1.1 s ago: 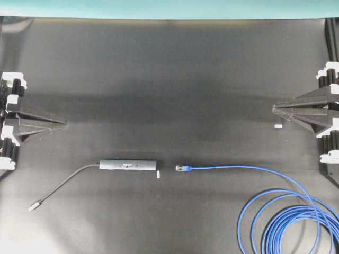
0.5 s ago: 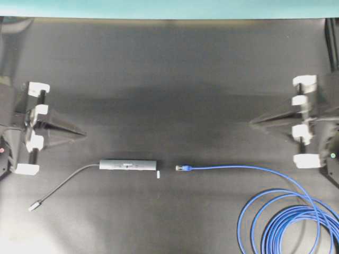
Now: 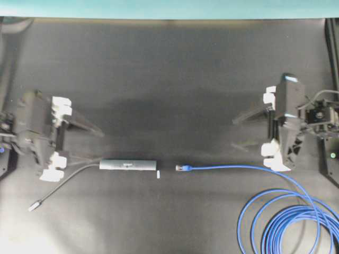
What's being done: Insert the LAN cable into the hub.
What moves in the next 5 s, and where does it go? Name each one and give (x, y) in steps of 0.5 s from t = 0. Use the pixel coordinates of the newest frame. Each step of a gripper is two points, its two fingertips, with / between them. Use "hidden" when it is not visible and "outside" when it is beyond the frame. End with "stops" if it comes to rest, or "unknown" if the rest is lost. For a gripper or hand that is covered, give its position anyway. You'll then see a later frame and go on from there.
silver USB hub: (128, 165) (128, 165) (128, 165) (128, 165) (129, 166) (128, 159) (125, 159) (124, 160) (124, 160) (125, 160) (130, 158)
robot's left gripper: (110, 129)/(107, 156) (121, 140)/(119, 166) (136, 150)/(134, 175) (137, 156)/(135, 176) (141, 160)/(139, 172) (142, 150)/(141, 163) (136, 152)/(135, 164) (136, 152)/(134, 165) (135, 152)/(134, 165) (136, 152)/(135, 165) (144, 149)/(143, 162)
robot's right gripper: (231, 145)/(232, 117) (222, 147)/(225, 112) (222, 147)/(226, 113) (222, 147)/(226, 113) (225, 148)/(229, 115) (216, 163)/(218, 131) (191, 175)/(193, 145) (189, 184)/(189, 153) (187, 179)/(188, 158) (187, 172)/(187, 164) (175, 166)/(175, 158)

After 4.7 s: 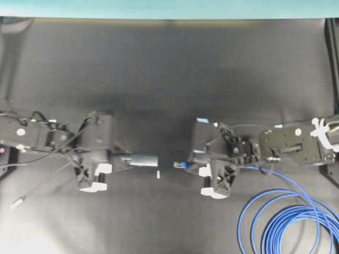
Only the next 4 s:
silver USB hub: (129, 160) (131, 157) (132, 158) (134, 158) (136, 158) (139, 159) (140, 157) (138, 156) (136, 156)
robot's left gripper: (140, 152)/(139, 165) (144, 149)/(143, 162) (144, 150)/(143, 163) (146, 150)/(145, 163) (149, 151)/(148, 163) (155, 151)/(154, 164) (157, 149)/(156, 162) (157, 149)/(156, 161) (150, 148)/(149, 161)
robot's right gripper: (184, 170)/(185, 162) (172, 166)/(173, 157) (170, 163)/(171, 155) (171, 163)/(171, 155) (172, 164)/(173, 156) (171, 166)/(172, 158) (170, 165)/(171, 157) (168, 164)/(169, 155) (167, 169)/(169, 146)

